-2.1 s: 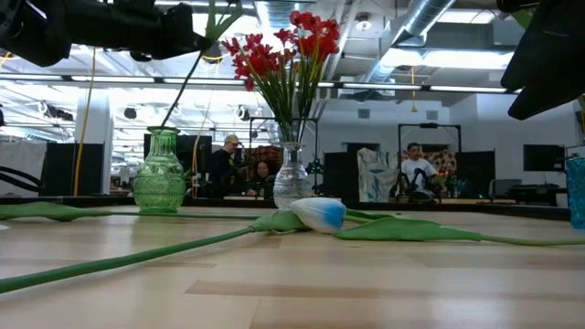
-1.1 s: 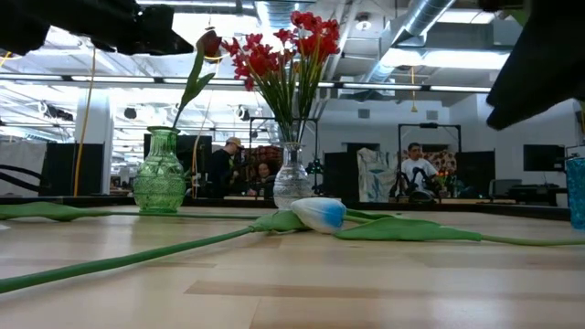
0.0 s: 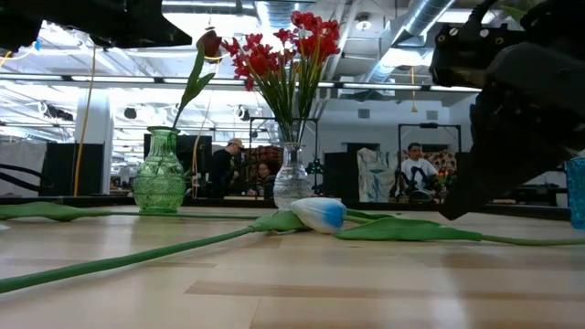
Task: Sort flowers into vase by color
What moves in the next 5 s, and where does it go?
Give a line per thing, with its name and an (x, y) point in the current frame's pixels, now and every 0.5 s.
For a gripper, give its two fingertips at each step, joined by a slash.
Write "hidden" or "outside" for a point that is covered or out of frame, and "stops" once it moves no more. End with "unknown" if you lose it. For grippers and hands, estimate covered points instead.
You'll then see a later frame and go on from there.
blue and white tulip: (413, 228) (413, 228) (416, 207) (420, 172) (425, 136) hidden hidden hidden hidden hidden hidden
robot's left gripper: (179, 41)/(192, 41) (179, 44)/(192, 44) (180, 43)/(193, 43) (180, 43)/(193, 43) (180, 44)/(193, 43) (180, 44)/(193, 43) (203, 14)/(207, 0) outside outside outside outside
robot's right gripper: (440, 247)/(446, 242) (439, 263)/(444, 254) (445, 279)/(448, 272) (453, 276)/(453, 275) (484, 181)/(484, 182) outside outside outside outside outside outside

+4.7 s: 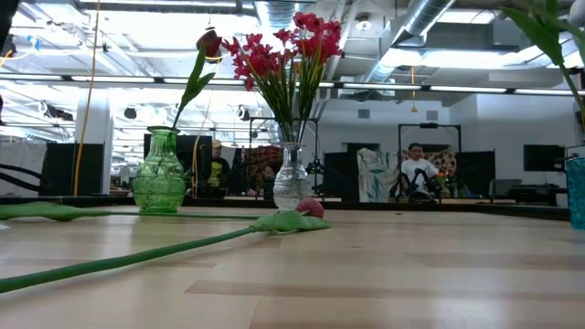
blue and white tulip: hidden hidden hidden hidden hidden (434, 64) (399, 72) (402, 69) (406, 69) (410, 65) hidden
robot's left gripper: outside outside outside outside outside outside (420, 18)/(420, 18) outside outside outside (417, 2)/outside
robot's right gripper: outside outside outside outside outside outside/(423, 6) outside/(424, 7) outside/(421, 7) outside/(417, 2) outside outside

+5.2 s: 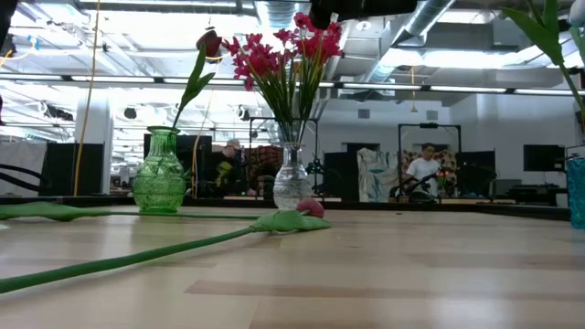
blue and white tulip: hidden (546, 30) (564, 27) (567, 27) hidden hidden hidden hidden hidden hidden hidden
robot's left gripper: (417, 3)/outside (415, 8)/outside (415, 9)/outside (412, 17)/(426, 8) (410, 21)/(424, 11) stops

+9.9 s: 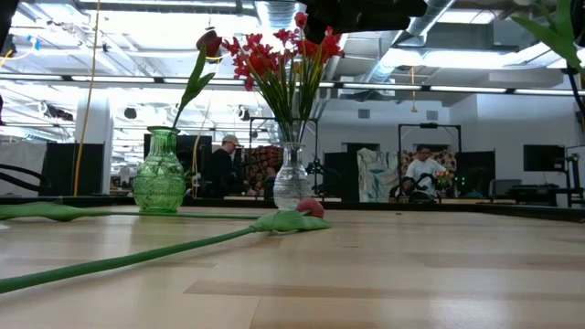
blue and white tulip: (561, 45) (562, 44) (569, 30) (571, 21) (571, 24) (570, 25) (570, 25) (568, 30) (564, 39) (559, 48) (559, 48)

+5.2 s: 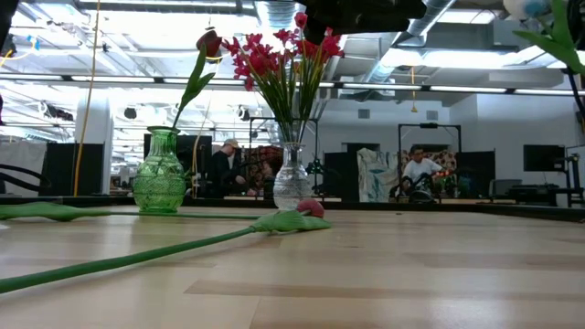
blue and white tulip: (559, 48) (560, 48) (560, 48) (560, 48) (560, 48) (560, 48) (560, 48) (558, 50) (555, 52) (551, 54) (547, 56)
robot's left gripper: (409, 24)/(424, 13) (408, 27)/(422, 17) (405, 35)/(419, 26) stops
robot's right gripper: outside outside outside outside outside outside outside (418, 25)/(419, 40) (422, 41)/(428, 53) (429, 53)/(437, 64) (436, 63)/(450, 71)

